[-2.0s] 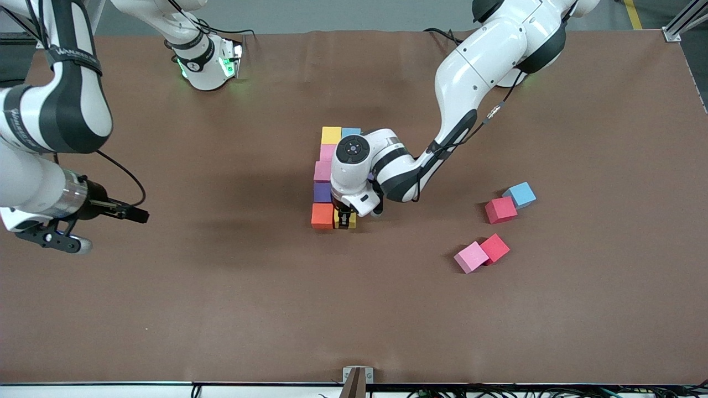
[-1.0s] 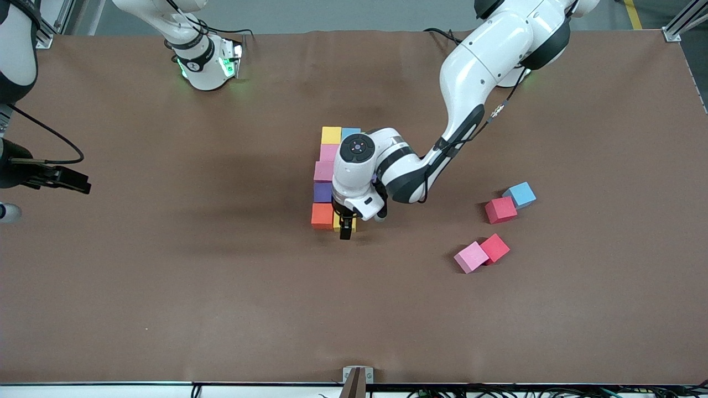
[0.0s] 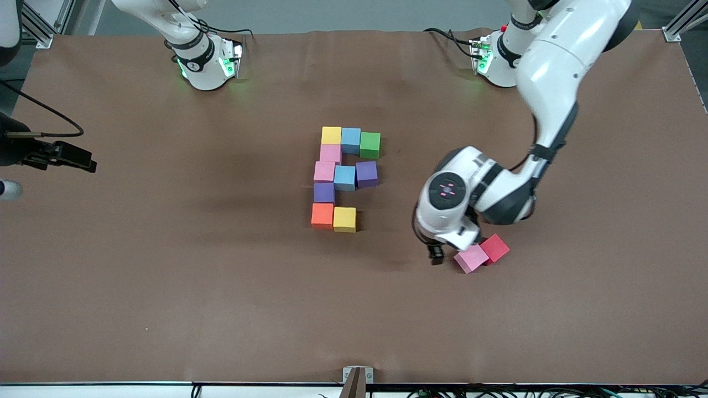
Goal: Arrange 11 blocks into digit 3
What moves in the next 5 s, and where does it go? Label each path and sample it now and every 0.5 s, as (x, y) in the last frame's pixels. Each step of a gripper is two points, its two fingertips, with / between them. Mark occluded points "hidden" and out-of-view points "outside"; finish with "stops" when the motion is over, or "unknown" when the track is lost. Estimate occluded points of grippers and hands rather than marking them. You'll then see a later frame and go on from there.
pink block: (471, 258) (471, 258) (471, 258) (471, 258) (468, 259) (438, 251) (396, 226) (372, 214) (370, 217) stops
robot's left gripper: (435, 254)/(429, 224) (486, 259)/(473, 229) (490, 264)/(475, 236) (487, 262)/(473, 235) (483, 262)/(475, 246) (447, 253)/(442, 238) (398, 229)/(399, 215) (377, 218)/(380, 204) (377, 223)/(380, 209) stops
robot's right gripper: (49, 166)/(94, 168) (39, 150)/(84, 152) (43, 120)/(90, 121) (43, 111)/(89, 112) (41, 113)/(87, 114) (40, 115)/(87, 115) (35, 117)/(84, 115) (33, 116)/(81, 115) stops

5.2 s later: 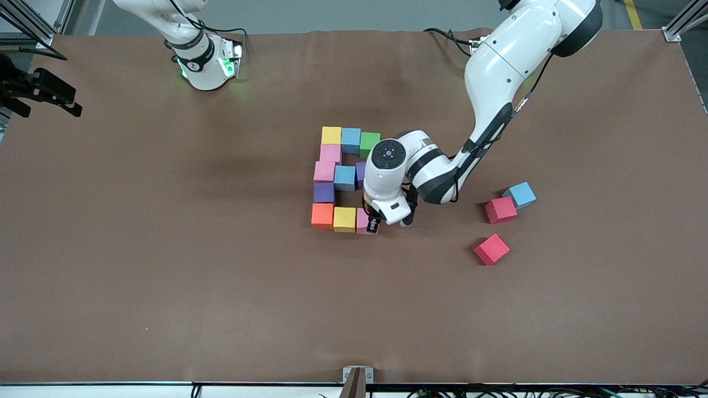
robot's left gripper: (375, 227)/(379, 213) (375, 230)/(380, 210) (376, 234)/(382, 206) (412, 236)/(428, 209) (459, 227)/(490, 215) (504, 215)/(542, 212) (558, 182)/(601, 180) (612, 151)/(660, 151) (622, 146)/(671, 147) stops

